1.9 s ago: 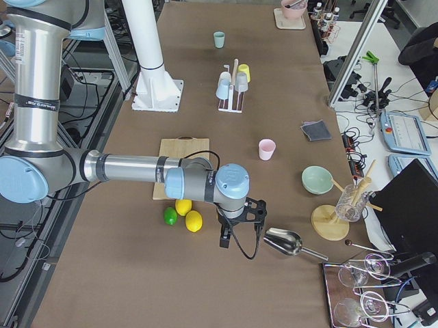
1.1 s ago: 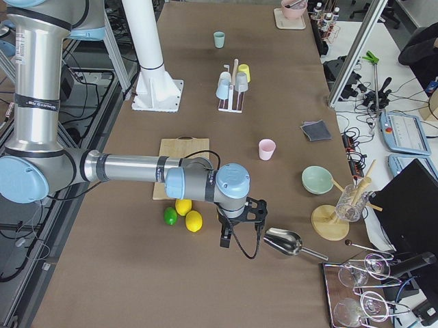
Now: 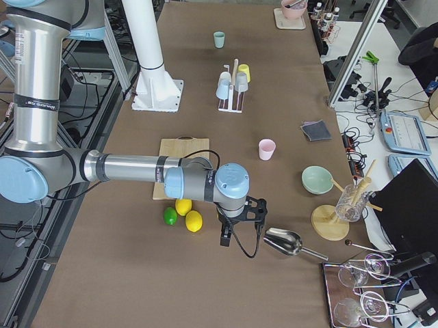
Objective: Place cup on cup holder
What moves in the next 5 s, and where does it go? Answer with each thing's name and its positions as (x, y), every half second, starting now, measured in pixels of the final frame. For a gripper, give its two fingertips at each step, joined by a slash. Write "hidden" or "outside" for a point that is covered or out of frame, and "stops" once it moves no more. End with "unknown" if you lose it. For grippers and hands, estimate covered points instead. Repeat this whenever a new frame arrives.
robot's left gripper: outside/(223, 1) outside/(223, 1) outside/(224, 1) outside outside outside outside outside outside outside outside/(237, 0)
robot's right gripper: (231, 215)/(227, 240) (231, 215)/(227, 240) (232, 215)/(227, 240) (240, 210)/(236, 234) (257, 193)/(257, 216) (277, 165)/(278, 185) (300, 150)/(303, 169) (313, 143)/(316, 161) (307, 133)/(311, 149) (302, 138)/(308, 154) (303, 139)/(308, 155)

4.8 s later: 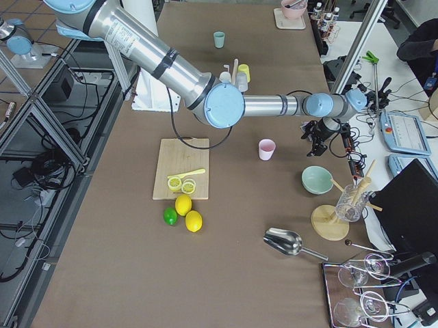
robot's left gripper: outside (245, 3)/(241, 8) (242, 14)/(239, 19) (237, 25)/(234, 31) (234, 29)/(229, 36) (231, 32)/(226, 38) (228, 35)/(223, 41) (225, 36)/(220, 42) (223, 36)/(217, 43) stops
robot's right gripper: (302, 139)/(308, 155) (300, 140)/(305, 155) (292, 140)/(296, 155) (285, 141)/(289, 156) (279, 143)/(282, 157) (274, 144)/(276, 158) (270, 145)/(272, 159) (268, 145)/(270, 159) (266, 147)/(269, 161) (265, 147)/(267, 161) (261, 148)/(264, 162)

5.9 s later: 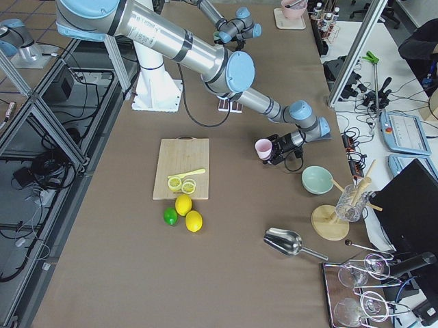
pink cup: (264, 149) (264, 149) (264, 148) (264, 147) (264, 145) (268, 141) (278, 130) (289, 120) (290, 113) (284, 110) (282, 107)
mint green cup: (219, 40) (219, 40) (219, 40) (221, 38) (224, 35) (230, 33) (236, 34) (239, 33) (237, 34) (231, 38) (228, 43)
robot's left gripper: (220, 37)/(214, 43) (219, 36)/(214, 42) (219, 37)/(214, 42) (218, 37)/(214, 42) (224, 33)/(219, 37) (229, 34)/(224, 37) (238, 38)/(233, 41) (244, 37)/(238, 39) (245, 34)/(239, 36) (238, 41)/(230, 44) (232, 49)/(224, 54)
robot's right gripper: (260, 148)/(263, 162) (260, 146)/(263, 160) (259, 146)/(262, 161) (259, 147)/(262, 161) (258, 148)/(261, 158) (261, 142)/(263, 152) (275, 128)/(278, 139) (286, 119)/(291, 130) (287, 114)/(293, 124) (283, 111)/(288, 121) (285, 111)/(292, 121)

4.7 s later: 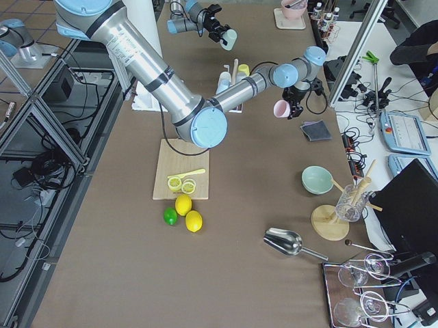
pink cup: (283, 109) (281, 107) (280, 105) (277, 102) (272, 98) hidden hidden hidden hidden hidden hidden
mint green cup: (229, 40) (228, 45) (228, 50) (228, 55) (229, 57) (230, 60) (229, 62) (227, 66) (227, 70) stops
robot's left gripper: (235, 42)/(228, 46) (231, 52)/(223, 57) (231, 55)/(224, 60) (234, 55)/(227, 60) (236, 58)/(229, 63) (236, 60)/(230, 65) (236, 62)/(230, 67) (236, 60)/(227, 67) (237, 55)/(227, 61) (246, 44)/(237, 50) (265, 40)/(257, 47)
robot's right gripper: (284, 109)/(289, 119) (285, 115)/(292, 125) (284, 111)/(291, 120) (279, 92)/(286, 102) (272, 85)/(281, 94) (268, 78)/(278, 86) (264, 69)/(272, 78) (255, 66)/(264, 74) (251, 66)/(261, 74) stops

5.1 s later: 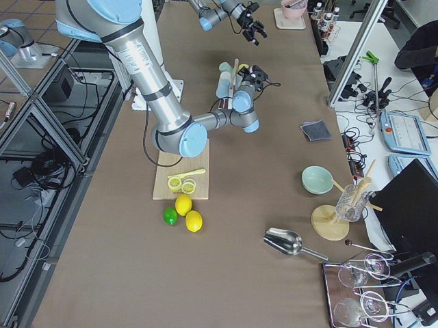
robot's left gripper: (266, 39)/(259, 46) (264, 31)/(261, 37) (253, 12)/(255, 17) (242, 4)/(245, 9) outside/(238, 4) outside/(233, 1) outside/(234, 1) stops

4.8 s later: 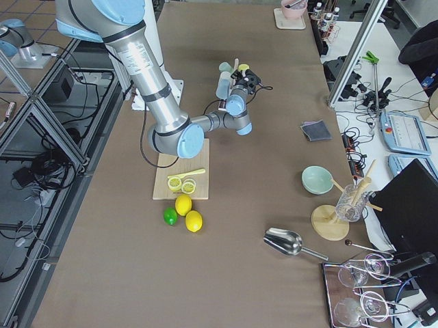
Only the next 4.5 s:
robot's right gripper: (242, 71)/(251, 79) (242, 72)/(251, 80) (242, 72)/(251, 80) (240, 70)/(253, 81) (242, 69)/(254, 80) (259, 71)/(272, 83) (276, 82)/(286, 97) (274, 102)/(280, 118) (258, 125)/(260, 141) (248, 146)/(248, 163)

